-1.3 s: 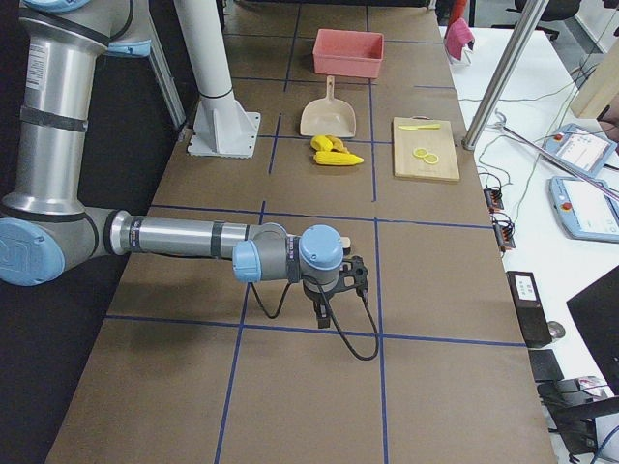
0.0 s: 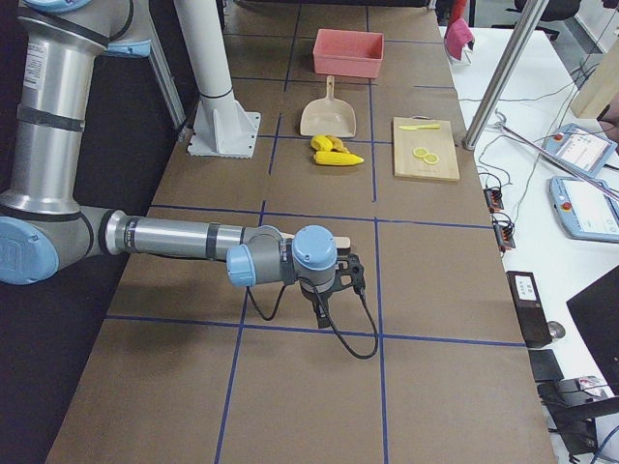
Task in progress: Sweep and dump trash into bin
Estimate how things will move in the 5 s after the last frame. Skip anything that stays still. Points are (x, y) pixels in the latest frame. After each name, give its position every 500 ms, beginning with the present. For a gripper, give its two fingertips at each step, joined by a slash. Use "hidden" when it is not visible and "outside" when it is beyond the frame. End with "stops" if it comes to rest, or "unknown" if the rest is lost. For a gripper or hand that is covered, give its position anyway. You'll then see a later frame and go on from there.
beige hand brush with black bristles: (314, 244) (314, 244) (314, 244) (314, 244) (314, 244) (314, 244) (314, 244) (314, 235) (314, 220) (314, 205) (314, 188)
robot's left gripper: outside (344, 4)/(337, 8) (356, 16)/(344, 19) (363, 35)/(347, 39) (361, 47)/(345, 52) (360, 50)/(344, 54) (359, 52)/(343, 56) (359, 56)/(342, 60) (355, 65)/(338, 69) (347, 75)/(328, 76) (342, 83)/(322, 83)
robot's right gripper: (313, 283)/(320, 315) (312, 272)/(317, 304) (318, 245)/(319, 274) (309, 221)/(306, 247) (298, 216)/(293, 240) (287, 221)/(282, 245) (282, 226)/(279, 249) (283, 233)/(280, 249) (283, 220)/(282, 226) (281, 199)/(281, 205) (286, 179)/(286, 185)

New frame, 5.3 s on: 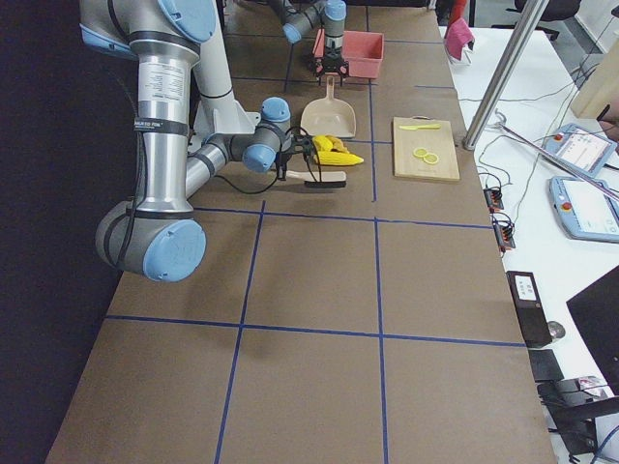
beige hand brush with black bristles: (313, 178) (313, 174) (312, 171) (311, 168) (310, 168) (311, 167) (313, 166) (316, 164) (318, 159) (320, 153) (323, 147)
yellow corn cob: (339, 159) (339, 159) (339, 159) (339, 159) (339, 159) (339, 159) (339, 159) (339, 159) (339, 151) (338, 141) (337, 131)
lumpy yellow toy vegetable: (321, 143) (321, 143) (321, 143) (321, 143) (321, 143) (321, 143) (322, 143) (322, 143) (317, 145) (310, 147) (302, 149)
orange-brown ginger piece: (338, 145) (338, 145) (338, 145) (338, 145) (338, 145) (338, 145) (338, 145) (338, 145) (339, 142) (340, 137) (342, 132)
robot's left gripper: (341, 86)/(322, 86) (339, 91)/(321, 90) (339, 93)/(325, 93) (339, 94)/(332, 94) (340, 93)/(333, 93) (341, 94)/(334, 94) (340, 96)/(333, 96) (343, 95)/(336, 96) (341, 98)/(334, 99) (339, 100)/(332, 100) (335, 103)/(328, 104)
robot's right gripper: (284, 174)/(284, 180) (282, 167)/(282, 173) (283, 163)/(282, 169) (282, 162)/(282, 168) (282, 160)/(281, 165) (281, 158)/(280, 164) (284, 158)/(283, 163) (287, 155)/(286, 161) (290, 152)/(289, 158) (294, 145)/(293, 151) (295, 137)/(294, 143)

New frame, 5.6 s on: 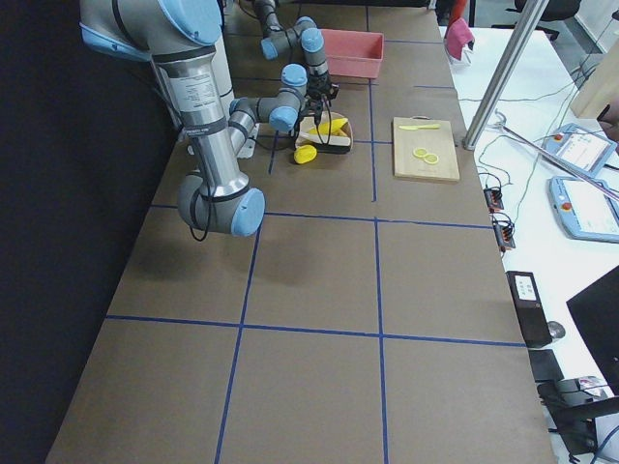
beige hand brush with black bristles: (323, 142) (321, 148) (319, 155) (316, 160) (308, 161) (304, 156) (300, 151) (296, 146) (305, 144) (309, 140) (315, 137)
beige dustpan: (325, 128) (324, 127) (324, 126) (322, 126) (318, 126) (317, 128) (316, 130) (315, 132) (310, 133) (311, 132) (316, 129)
yellow corn cob: (329, 127) (329, 126) (329, 126) (328, 126) (325, 128) (322, 131) (319, 134) (316, 137) (315, 130) (318, 124) (322, 123)
lumpy yellow toy vegetable: (305, 155) (304, 155) (303, 155) (303, 154) (305, 152) (303, 145) (302, 138) (301, 131) (298, 126) (300, 123) (304, 123)
orange-brown ginger piece: (338, 131) (338, 131) (338, 131) (337, 132) (333, 132) (331, 133) (329, 134) (328, 135) (324, 130) (325, 126) (330, 125)
robot's right gripper: (295, 132)/(294, 137) (301, 131)/(300, 136) (300, 139)/(299, 145) (285, 147)/(284, 153) (278, 147)/(276, 153) (270, 146)/(268, 151) (260, 142)/(258, 148) (265, 135)/(264, 140) (276, 129)/(274, 134) (280, 124)/(278, 129) (287, 116)/(285, 122)

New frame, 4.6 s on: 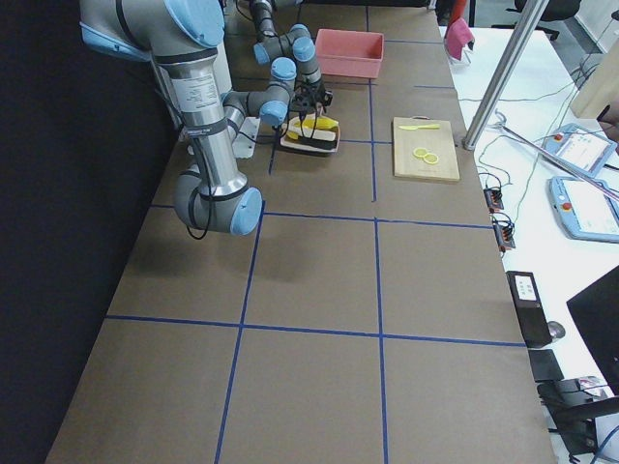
beige hand brush with black bristles: (309, 139) (316, 137) (323, 135) (327, 153) (332, 172) (335, 186) (336, 193) stops
beige dustpan: (311, 131) (318, 128) (325, 125) (341, 103) (358, 81) (368, 53) (372, 29) (372, 18) (372, 8) (372, 3) (371, 2)
yellow corn cob: (319, 123) (323, 124) (328, 124) (344, 104) (360, 83) (370, 57) (372, 33) (370, 22) (369, 12) (360, 23) (347, 49)
lumpy yellow toy vegetable: (301, 123) (305, 123) (310, 123) (326, 103) (342, 84) (353, 58) (356, 34) (355, 24) (355, 13) hidden hidden
orange-brown ginger piece: (326, 125) (331, 126) (337, 126) (353, 104) (369, 83) (379, 56) (382, 31) (383, 20) (384, 9) (376, 22) (362, 53)
robot's left gripper: (326, 113)/(319, 113) (330, 110)/(323, 111) (332, 107)/(326, 107) (341, 97)/(334, 98) (354, 70)/(347, 72) (362, 37)/(356, 39) (369, 7)/(362, 9) outside outside outside outside
robot's right gripper: (281, 123)/(280, 128) (289, 115)/(287, 121) (292, 118)/(289, 123) (297, 130)/(294, 136) (301, 161)/(299, 167) (301, 181)/(299, 187) (303, 185)/(301, 192) stops

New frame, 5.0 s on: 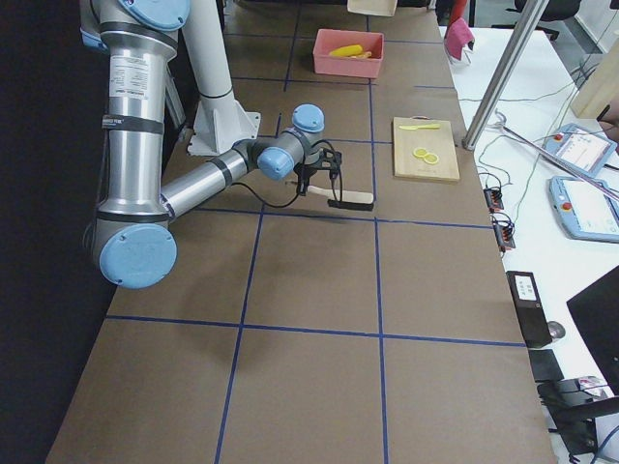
beige hand brush with black bristles: (338, 197) (338, 198) (338, 200) (338, 202) (339, 203) (339, 205) (331, 216) (319, 233) (311, 246) (307, 253) (303, 260)
beige dustpan: (371, 2) (366, 28) (361, 54) (350, 75) (337, 94) (326, 110) stops
robot's left gripper: outside outside (377, 27)/(370, 28) (350, 69)/(343, 69) (336, 83)/(330, 84) (334, 87)/(327, 88) (336, 87)/(327, 87) (358, 61)/(338, 65) (372, 33)/(354, 41) stops
robot's right gripper: (305, 188)/(303, 194) (304, 189)/(303, 195) (305, 190)/(303, 197) (305, 194)/(303, 201) (305, 197)/(304, 204) (306, 197)/(305, 204) (306, 197)/(304, 203) (295, 210)/(294, 216) (272, 242)/(271, 250) (266, 252)/(264, 259) (267, 251)/(265, 259)

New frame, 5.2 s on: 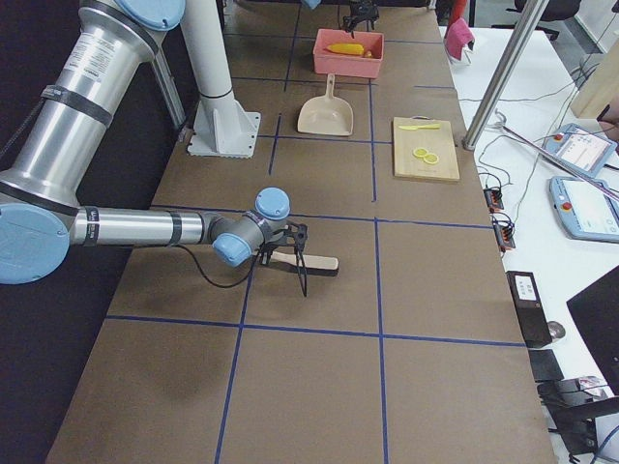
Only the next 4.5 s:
robot's left gripper: (373, 30)/(355, 38) (373, 28)/(355, 36) (375, 7)/(360, 17) outside outside outside stops
robot's right gripper: (268, 250)/(266, 259) (272, 240)/(268, 263) (286, 247)/(279, 275) (288, 275)/(282, 306) (295, 293)/(291, 325) (301, 298)/(299, 332) (301, 288)/(300, 321) (312, 282)/(312, 315) stops

